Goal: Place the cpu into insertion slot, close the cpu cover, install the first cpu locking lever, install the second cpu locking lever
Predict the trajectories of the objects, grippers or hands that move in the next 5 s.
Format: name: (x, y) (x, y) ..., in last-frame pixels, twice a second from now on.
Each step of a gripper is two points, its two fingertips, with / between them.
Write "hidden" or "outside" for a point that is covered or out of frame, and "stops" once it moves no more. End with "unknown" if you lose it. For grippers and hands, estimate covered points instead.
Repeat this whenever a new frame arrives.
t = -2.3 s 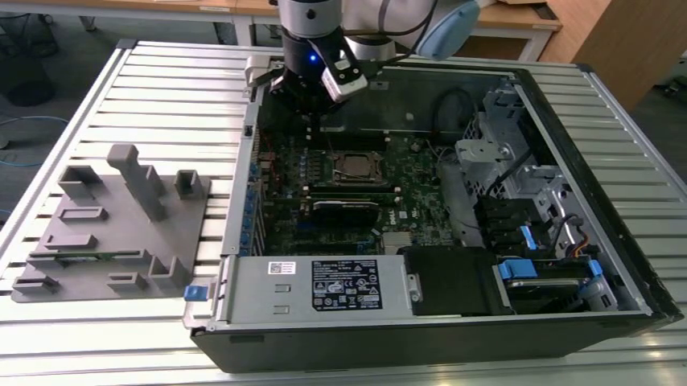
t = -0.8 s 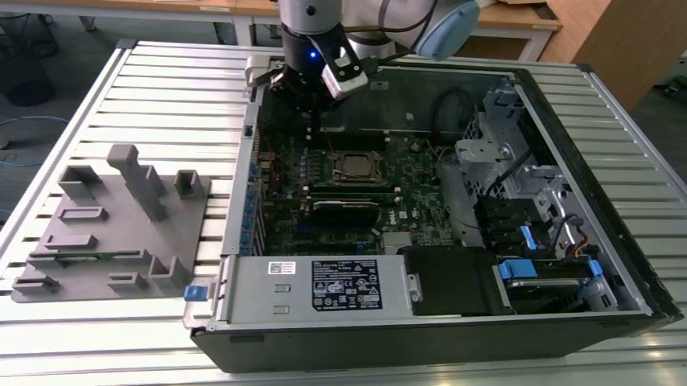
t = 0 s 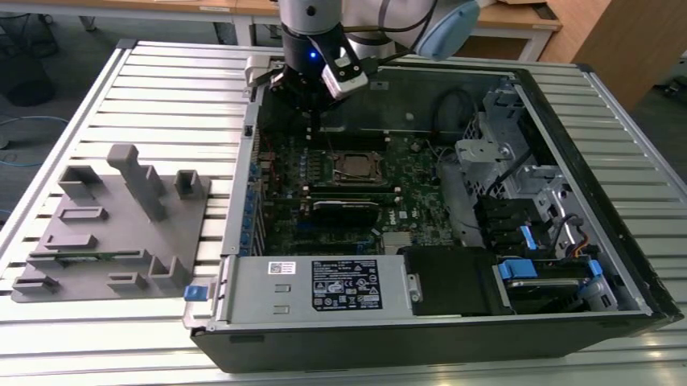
metal cpu locking lever: (327, 136) (328, 136) (330, 135) (334, 134) (341, 137) (348, 140) stops
gripper: (319, 136)/(318, 136) (321, 136)/(321, 136) (327, 136)/(326, 136) (331, 136)/(331, 136) (335, 136)/(335, 136) (336, 136)/(335, 136) (336, 136)/(335, 136) (336, 136)/(335, 136) (339, 136)/(339, 136) stops

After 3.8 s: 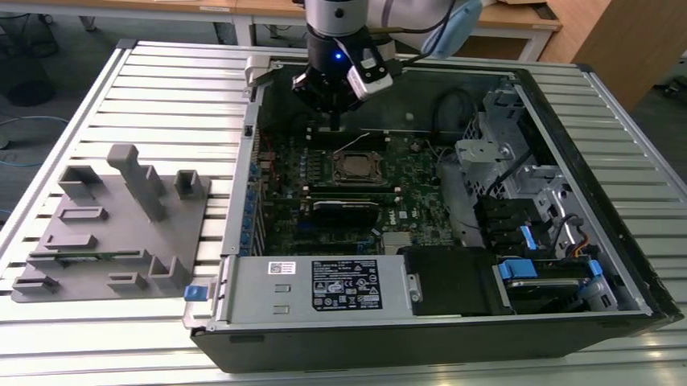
gripper: (337, 136)/(337, 136) (341, 137)/(341, 137) (342, 139)/(341, 139) (345, 140)/(344, 140) (348, 141)/(348, 141) stops

